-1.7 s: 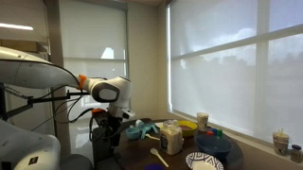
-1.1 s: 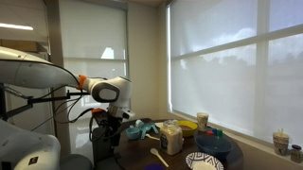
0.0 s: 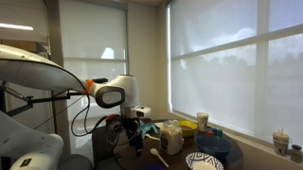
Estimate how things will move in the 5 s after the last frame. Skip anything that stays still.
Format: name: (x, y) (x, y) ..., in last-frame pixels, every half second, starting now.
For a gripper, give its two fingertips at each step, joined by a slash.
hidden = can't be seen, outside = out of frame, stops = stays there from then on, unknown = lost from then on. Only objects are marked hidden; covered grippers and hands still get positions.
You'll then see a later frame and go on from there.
gripper: (139, 155)/(132, 146) (149, 162)/(142, 152) (154, 168)/(146, 157) outside/(148, 161) outside/(150, 162) outside/(154, 163) outside/(155, 165) outside/(156, 168) outside/(156, 168) outside/(157, 168) outside/(157, 162)

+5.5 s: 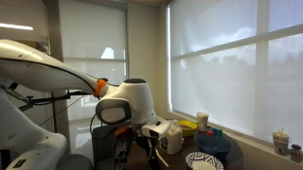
gripper: outside/(152, 159) outside/(142, 158) outside/(140, 166) outside outside outside outside outside/(158, 168) (156, 161)/(156, 161) (156, 157)/(155, 156) (159, 157)/(158, 157)

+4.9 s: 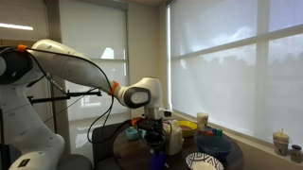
dark blue cup: (157, 160) (156, 162) (155, 167) stops
gripper: (158, 157)/(157, 157) (155, 159)/(153, 158) (153, 165)/(144, 162) (153, 161)/(143, 156) (153, 159)/(143, 153) (150, 159)/(144, 151) (150, 157)/(150, 147) (150, 159)/(156, 149) (151, 160)/(159, 150) (151, 158)/(160, 149) (153, 158)/(159, 153)

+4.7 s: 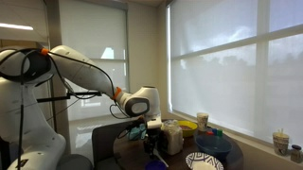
dark blue cup: (155, 167) (155, 167) (155, 167) (155, 167) (155, 167) (154, 164) (150, 158) (147, 163) stops
cream plastic spoon: (159, 157) (158, 157) (155, 155) (153, 155) (151, 154) (150, 154) (150, 154) (149, 153) (149, 153) (148, 149) (148, 147)
gripper: (152, 158)/(159, 151) (154, 159)/(159, 154) (154, 156)/(155, 154) (149, 153)/(150, 151) (148, 154)/(152, 150) (151, 158)/(159, 149) (153, 159)/(158, 154) (155, 158)/(156, 155) (155, 157)/(156, 156) (154, 151)/(155, 150) (154, 150)/(155, 149)

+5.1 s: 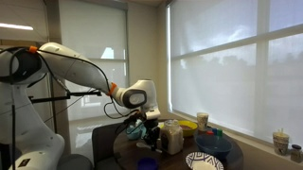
cream plastic spoon: (148, 147) (158, 132) (166, 125) (174, 120) (181, 115) (179, 118) (178, 121) (177, 123) stops
gripper: (154, 150)/(155, 149) (163, 137)/(164, 136) (178, 113)/(178, 112) (183, 108)/(183, 107) (186, 112)/(186, 111) (183, 114)/(184, 113) (182, 118)/(182, 117) (182, 120)/(182, 119) (182, 122)/(182, 121) stops

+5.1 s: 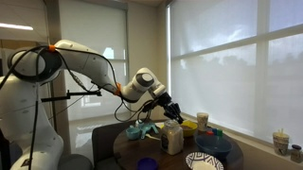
cream plastic spoon: (176, 124) (176, 123) (177, 121) (177, 117) (172, 116) (165, 123) (158, 135) (155, 150) (155, 153) stops
gripper: (182, 123)/(182, 122) (181, 123)/(182, 122) (182, 120)/(184, 119) (182, 117)/(184, 116) (178, 115)/(179, 114) (171, 123)/(172, 122) (164, 139)/(165, 138) (163, 153)/(164, 151) (160, 159)/(161, 157) (161, 159)/(161, 157) (164, 154)/(164, 152)

